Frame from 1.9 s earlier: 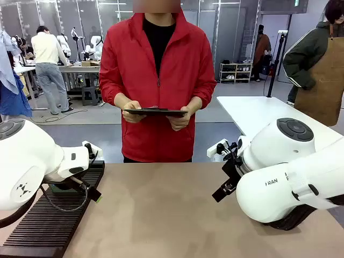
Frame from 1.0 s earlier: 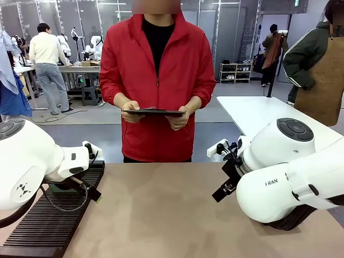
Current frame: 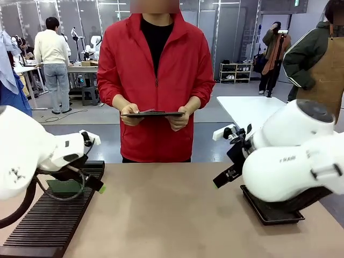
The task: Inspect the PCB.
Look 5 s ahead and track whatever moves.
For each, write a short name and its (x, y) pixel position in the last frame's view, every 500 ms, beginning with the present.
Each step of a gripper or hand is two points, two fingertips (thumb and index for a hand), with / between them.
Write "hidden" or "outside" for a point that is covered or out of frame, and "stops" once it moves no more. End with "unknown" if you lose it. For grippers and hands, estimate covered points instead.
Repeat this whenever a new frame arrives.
robot's left gripper: (104, 190)/(86, 180) (77, 170)/(70, 171) (18, 164)/(25, 175) outside outside outside outside (13, 155)/(1, 144) (22, 167)/(10, 152) (21, 170)/(13, 152) (34, 175)/(40, 153)
robot's right gripper: (234, 174)/(215, 184) (250, 164)/(236, 164) (293, 163)/(297, 148) (332, 183)/(343, 164) (343, 191)/outside stops

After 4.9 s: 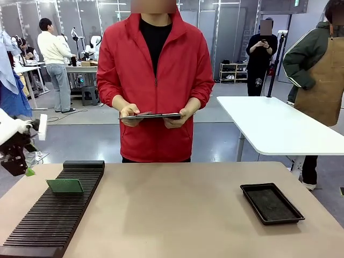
green circuit board: (65, 186) (65, 186) (65, 186) (65, 186) (65, 186) (65, 186) (64, 176) (62, 166) (68, 167) (73, 165) (81, 156)
hand on the right: (181, 113)/(164, 119) (181, 114)/(165, 119) (181, 114)/(165, 120) (181, 114)/(166, 122) (180, 114)/(166, 123) (180, 114)/(166, 123) (179, 114)/(166, 122) (179, 114)/(166, 122) (180, 113)/(167, 121) (179, 114)/(169, 123) (179, 114)/(171, 124)
robot's left gripper: (32, 174)/(35, 151) (39, 178)/(48, 156) (42, 185)/(51, 164) (49, 190)/(56, 173) (50, 191)/(54, 180) (53, 186)/(53, 185) (53, 183)/(53, 183) (46, 166)/(46, 165) (60, 176)/(60, 176) (63, 177)/(63, 177) (79, 164)/(79, 164)

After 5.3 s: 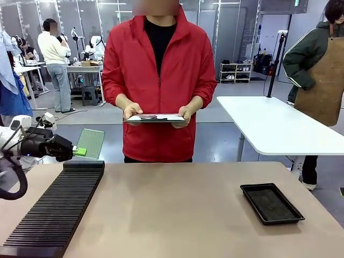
green circuit board: (89, 144) (92, 137) (95, 135) (95, 135) (95, 135) (95, 135) (95, 135) (95, 135) (95, 135) (97, 133) (98, 132)
clipboard with paper: (155, 118) (157, 118) (158, 118) (159, 117) (161, 116) (164, 118) (169, 122) (171, 120) (170, 121) (166, 122) (163, 123)
dark red pen: (148, 117) (150, 117) (151, 117) (152, 116) (153, 115) (156, 118) (161, 123) (164, 121) (162, 121) (158, 123) (154, 124)
hand on the left: (141, 112)/(140, 123) (143, 112)/(141, 123) (143, 112)/(142, 123) (144, 111)/(143, 122) (144, 110)/(142, 121) (129, 112)/(132, 123) (103, 117)/(114, 127) (101, 124)/(108, 135) (100, 127)/(105, 137) (102, 126)/(106, 136) (103, 126)/(107, 136)
hand on the right: (180, 114)/(172, 124) (182, 113)/(174, 123) (183, 113)/(175, 123) (184, 112)/(176, 123) (183, 111)/(178, 122) (185, 112)/(183, 122) (188, 114)/(189, 123) (187, 112)/(188, 120) (186, 112)/(187, 120) (185, 113)/(186, 121) (184, 114)/(185, 123)
robot's left gripper: (87, 152)/(87, 153) (88, 144)/(88, 145) (92, 140)/(92, 141) (92, 141)/(92, 142) (92, 141)/(92, 142) (92, 141)/(92, 142) (92, 141)/(92, 142) (92, 141)/(92, 142) (91, 141)/(92, 142) (91, 141)/(92, 142) (89, 135)/(92, 148)

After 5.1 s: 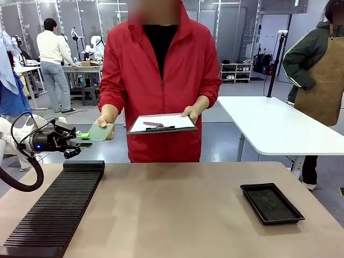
green circuit board: (98, 132) (119, 116) (141, 101) (162, 85) (161, 98) (164, 91) (165, 87) (165, 86) (170, 92) (177, 95) (186, 95)
clipboard with paper: (162, 123) (164, 123) (165, 122) (166, 121) (166, 124) (164, 122) (164, 121) (164, 121) (167, 121) (171, 122) (178, 125)
dark red pen: (153, 124) (155, 123) (156, 123) (157, 122) (157, 125) (156, 124) (155, 122) (155, 122) (158, 122) (163, 124) (170, 126)
hand on the left: (103, 126)/(107, 135) (119, 112)/(123, 120) (135, 98)/(138, 104) (151, 84)/(153, 89) (151, 94)/(153, 99) (153, 88)/(158, 95) (157, 84)/(158, 91) (156, 83)/(157, 87) (160, 88)/(161, 87) (167, 91)/(169, 89) (176, 92)/(180, 92)
hand on the right: (183, 114)/(185, 123) (185, 114)/(186, 123) (187, 114)/(187, 123) (188, 114)/(189, 123) (188, 115)/(188, 124) (186, 114)/(187, 123) (186, 114)/(187, 123) (186, 114)/(187, 123) (188, 114)/(189, 123) (192, 116)/(193, 124) (198, 118)/(199, 126)
robot's left gripper: (88, 134)/(92, 149) (86, 133)/(91, 151) (85, 131)/(90, 152) (85, 131)/(90, 152) (85, 131)/(90, 152) (67, 130)/(74, 153) (27, 161)/(35, 187) (5, 163)/(17, 190) stops

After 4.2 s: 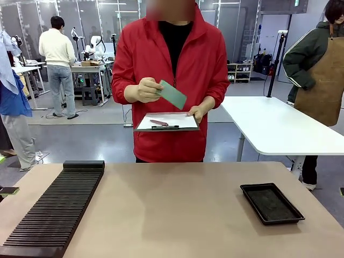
green circuit board: (171, 95) (181, 95) (190, 95) (184, 110) (173, 124) (177, 128) (184, 127) (189, 127) (185, 127) (187, 125) (187, 124)
clipboard with paper: (168, 121) (174, 123) (180, 126) (175, 127) (167, 128) (167, 128) (173, 128) (177, 128) stops
dark red pen: (159, 123) (166, 125) (173, 127) (167, 127) (159, 127) (159, 128) (164, 127) (168, 127) stops
hand on the left: (162, 90)/(163, 88) (171, 91)/(173, 90) (180, 93)/(184, 93) (177, 105)/(174, 113) (171, 116)/(161, 127) (175, 120)/(164, 130) (181, 119)/(170, 130) (185, 120)/(173, 130) (182, 120)/(171, 130) stops
hand on the right: (188, 114)/(190, 123) (194, 116)/(196, 125) (200, 119)/(202, 127) (195, 120)/(196, 128) (188, 120)/(188, 128) (189, 120)/(189, 129) (195, 120)/(194, 128) (198, 120)/(198, 128) stops
robot's right gripper: (343, 192)/outside (343, 192)/outside (343, 192)/outside (343, 192)/outside (340, 192)/outside (304, 160)/(315, 129) (269, 140)/(274, 105) (234, 137)/(233, 103) (209, 143)/(207, 109) (196, 142)/(194, 109) (185, 135)/(184, 118)

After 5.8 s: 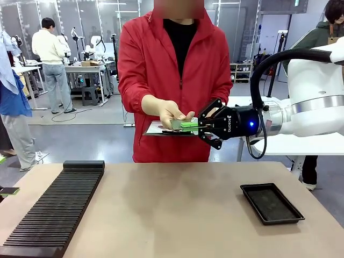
green circuit board: (188, 124) (189, 124) (189, 124) (189, 124) (189, 124) (189, 124) (189, 124) (198, 132) (213, 145) (257, 164) (261, 168)
clipboard with paper: (177, 128) (178, 128) (179, 128) (179, 128) (178, 128) (175, 129) (175, 130) (178, 129) (181, 126) (173, 120) (152, 119)
dark red pen: (168, 127) (169, 127) (170, 127) (170, 127) (169, 128) (166, 130) (166, 131) (169, 129) (173, 126) (162, 120) (142, 119)
hand on the left: (184, 117)/(173, 129) (185, 117)/(173, 129) (185, 117)/(174, 129) (185, 116)/(174, 129) (182, 109)/(179, 133) (176, 105)/(183, 137) (174, 108)/(181, 137) (174, 110)/(176, 131) (175, 113)/(170, 119) (166, 117)/(160, 120) (150, 116)/(144, 118)
hand on the right: (199, 120)/(200, 129) (200, 120)/(201, 129) (201, 120)/(201, 129) (201, 120)/(202, 129) (200, 120)/(200, 129) (195, 119)/(196, 129) (193, 118)/(195, 129) (196, 118)/(197, 128) (200, 117)/(200, 126) (193, 114)/(189, 125) (176, 113)/(172, 121)
robot's right gripper: (183, 127)/(183, 126) (184, 127)/(184, 126) (184, 127)/(184, 126) (184, 127)/(184, 126) (184, 127)/(184, 126) (184, 127)/(184, 126) (184, 127)/(184, 126) (184, 127)/(184, 127) (215, 153)/(215, 152) (258, 175)/(258, 174) (262, 178)/(262, 178)

